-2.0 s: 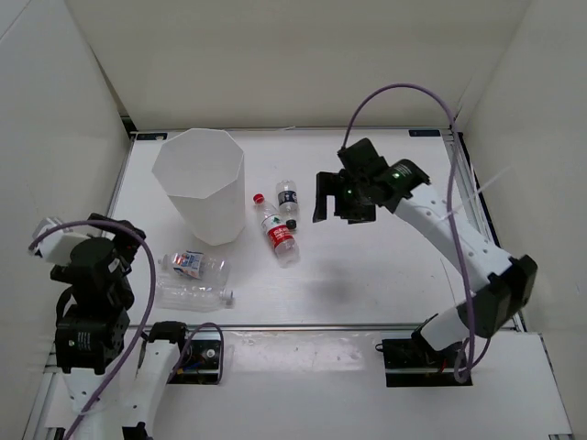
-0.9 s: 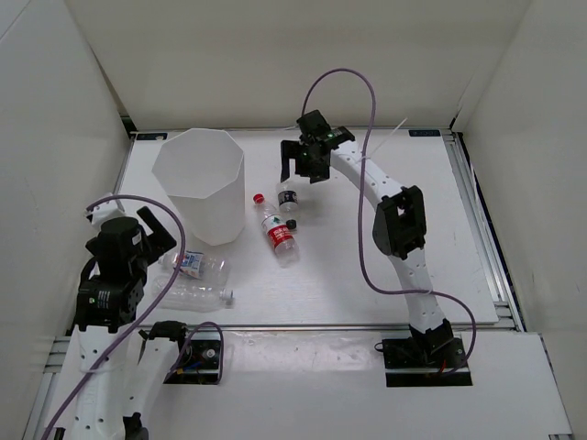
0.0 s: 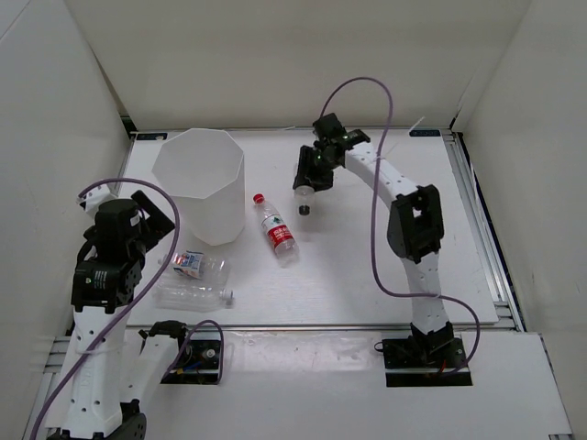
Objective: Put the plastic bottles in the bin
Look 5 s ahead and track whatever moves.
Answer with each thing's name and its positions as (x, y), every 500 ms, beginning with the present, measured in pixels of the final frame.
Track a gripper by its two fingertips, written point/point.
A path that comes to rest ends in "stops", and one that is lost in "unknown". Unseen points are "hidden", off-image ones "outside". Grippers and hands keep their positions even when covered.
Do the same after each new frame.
small bottle with black cap: (305, 186) (243, 102) (214, 119) (205, 189) hidden hidden hidden hidden hidden hidden hidden
bottle with red cap and label: (276, 231) (276, 231) (276, 231) (276, 231) (275, 231) (264, 235) (265, 239) (260, 239) (262, 239) (247, 198) (222, 135)
robot's left gripper: (131, 239)/(162, 215) (124, 243)/(155, 217) (132, 241)/(164, 218) (156, 268)/(179, 239) (162, 278)/(179, 246) (161, 277)/(182, 248) (159, 276)/(180, 247) (158, 279)/(180, 250) (158, 283)/(180, 253) (159, 285)/(181, 256) (170, 304)/(189, 274)
robot's right gripper: (294, 188)/(310, 191) (231, 102)/(245, 103) (202, 124)/(218, 120) (226, 125)/(257, 114) (278, 179)/(304, 177) (261, 231)/(286, 231) (273, 240)/(286, 240) (260, 229)/(287, 232) (249, 237)/(274, 245) (273, 259)/(287, 263) (231, 120)/(243, 121)

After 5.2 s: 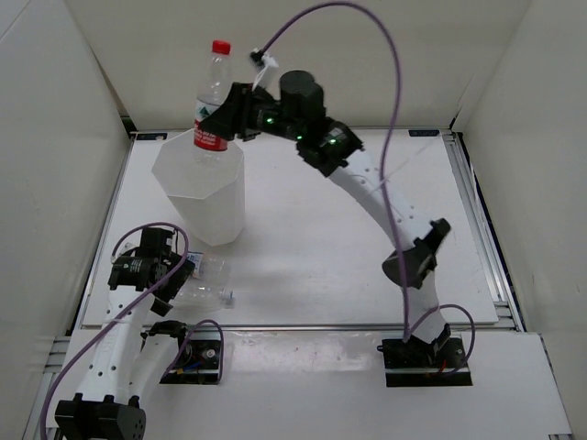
bottle with red cap and label: (213, 110) (207, 171) (206, 185) stops
clear bottle with white cap: (192, 295) (192, 295) (191, 296) (191, 298) (169, 202) (185, 159) (216, 186) stops
bottle with blue and orange label: (195, 266) (195, 266) (195, 266) (195, 266) (195, 266) (195, 266) (196, 266) (199, 268) (201, 268) (195, 259) (170, 194)
robot's left gripper: (170, 304)/(189, 274) (173, 310)/(191, 279) (179, 313)/(192, 281) (185, 307)/(192, 286) (132, 192)/(141, 170) (166, 147)/(194, 124) (135, 245)/(149, 212) (165, 279)/(171, 248) (185, 274)/(188, 245) (185, 279)/(190, 258) (120, 169)/(131, 148)
robot's right gripper: (202, 125)/(215, 123) (213, 141)/(242, 135) (283, 124)/(312, 109) (289, 162)/(321, 149) (299, 166)/(330, 155) (295, 175)/(326, 163) (308, 181)/(339, 171) (318, 191)/(350, 181) (328, 195)/(360, 186) (322, 206)/(354, 200) (327, 216)/(358, 212)

